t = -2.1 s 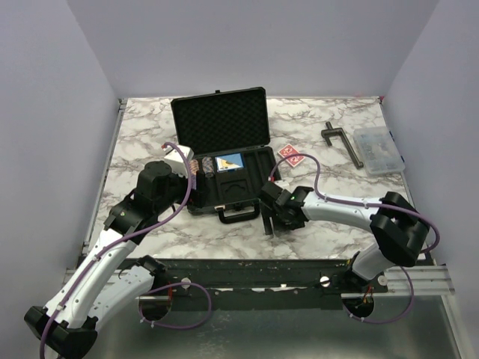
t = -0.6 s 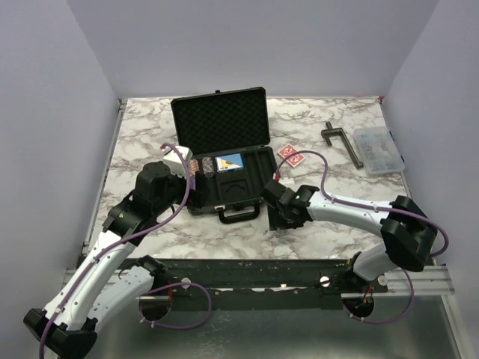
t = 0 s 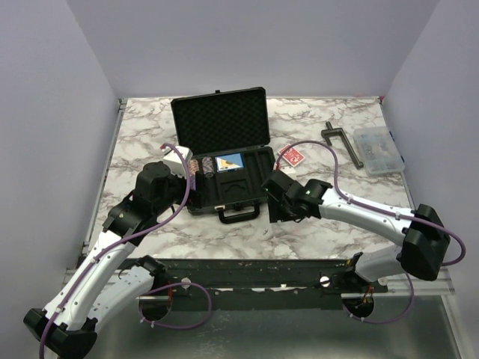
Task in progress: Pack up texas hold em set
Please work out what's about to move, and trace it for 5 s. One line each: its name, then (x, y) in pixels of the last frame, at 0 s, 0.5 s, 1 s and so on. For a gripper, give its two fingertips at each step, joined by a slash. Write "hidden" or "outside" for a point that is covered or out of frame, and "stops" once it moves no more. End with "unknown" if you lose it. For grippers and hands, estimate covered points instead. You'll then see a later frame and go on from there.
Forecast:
clear round dealer button: (281, 218) (266, 203) (248, 190) (238, 189) stops
robot's left gripper: (184, 181)/(209, 189) (183, 181)/(207, 188) (180, 180)/(205, 186) (176, 179)/(201, 185) stops
robot's right gripper: (273, 217)/(288, 215) (262, 204)/(277, 200) (244, 190)/(258, 186) (232, 188)/(245, 183) (230, 191)/(243, 186) (230, 192)/(243, 187) (229, 192)/(242, 188) (230, 192)/(244, 187) (229, 189)/(246, 184) (234, 193)/(249, 188) (231, 195)/(243, 191)

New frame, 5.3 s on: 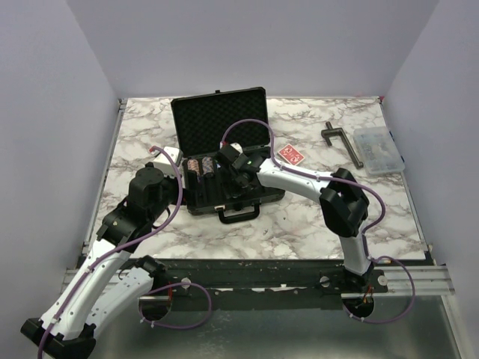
robot's right gripper: (230, 195)/(244, 190) (232, 192)/(245, 187) (243, 186)/(244, 186) (246, 188)/(246, 188) (248, 189)/(248, 189) (248, 192)/(248, 192) (246, 192)/(246, 192) (245, 192)/(245, 192) (243, 189)/(247, 188) (229, 183)/(233, 181) (224, 189)/(227, 188)

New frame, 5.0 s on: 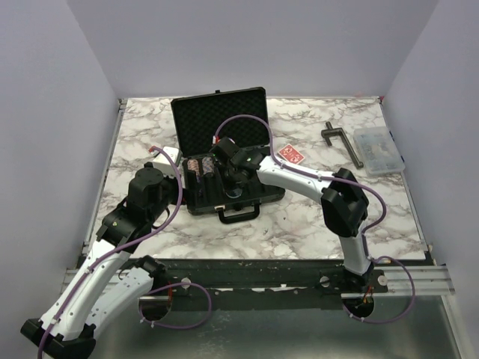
clear round dealer button: (234, 190) (234, 190) (234, 190) (234, 190) (234, 190) (234, 190) (231, 182) (227, 170) (229, 163) stops
robot's right gripper: (224, 189)/(227, 188) (233, 167)/(248, 162) (253, 156)/(271, 152) (227, 188)/(246, 182) (225, 192)/(243, 186) (226, 194)/(240, 188) (226, 187)/(240, 182) (218, 170)/(231, 165) (226, 163)/(239, 158) (224, 163)/(238, 158) (223, 163)/(243, 157)

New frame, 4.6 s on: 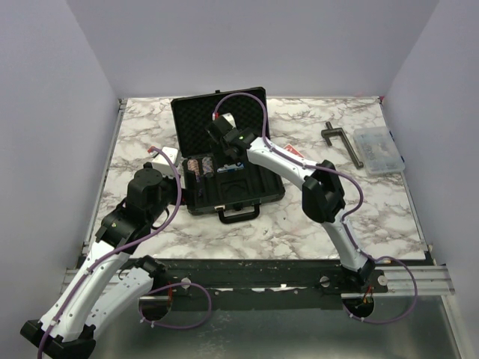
red card deck: (291, 155) hidden (291, 155) (291, 155) (291, 155) (292, 155) (295, 158) (296, 161) (297, 159) (277, 152) (255, 164)
robot's right gripper: (222, 163)/(239, 158) (227, 163)/(247, 156) (270, 146)/(290, 142) (285, 152)/(305, 146) (282, 155)/(299, 149) (282, 157)/(297, 152) (285, 157)/(301, 156) (287, 164)/(306, 164) (289, 163)/(305, 162) (273, 151)/(288, 147) (253, 174)/(261, 161)

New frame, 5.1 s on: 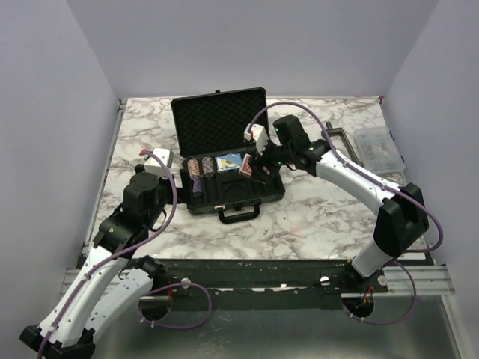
red card deck: (251, 167) (238, 181) (236, 184) (235, 188) stops
robot's right gripper: (251, 177)/(258, 162) (239, 197)/(237, 180) (237, 192)/(235, 176) (235, 196)/(233, 180) (235, 197)/(233, 181) (234, 198)/(233, 181) (234, 201)/(233, 183) (230, 184)/(230, 184) (230, 177)/(230, 177) (231, 173)/(231, 173) (237, 187)/(237, 187)

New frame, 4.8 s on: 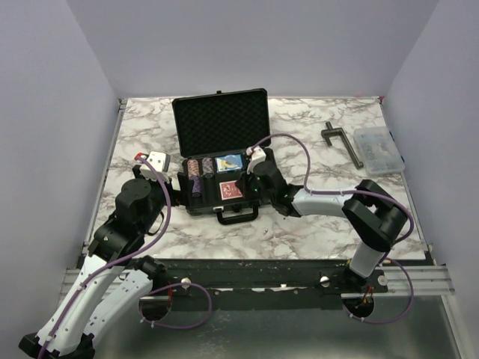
robot's right gripper: (236, 184)/(236, 184) (237, 187)/(237, 187) (241, 190)/(241, 190) (235, 183)/(235, 183) (234, 187)/(240, 184) (214, 130)/(240, 125) (239, 88)/(258, 100) (241, 82)/(252, 96) (246, 82)/(252, 92) (245, 86)/(249, 93) (244, 87)/(244, 87)

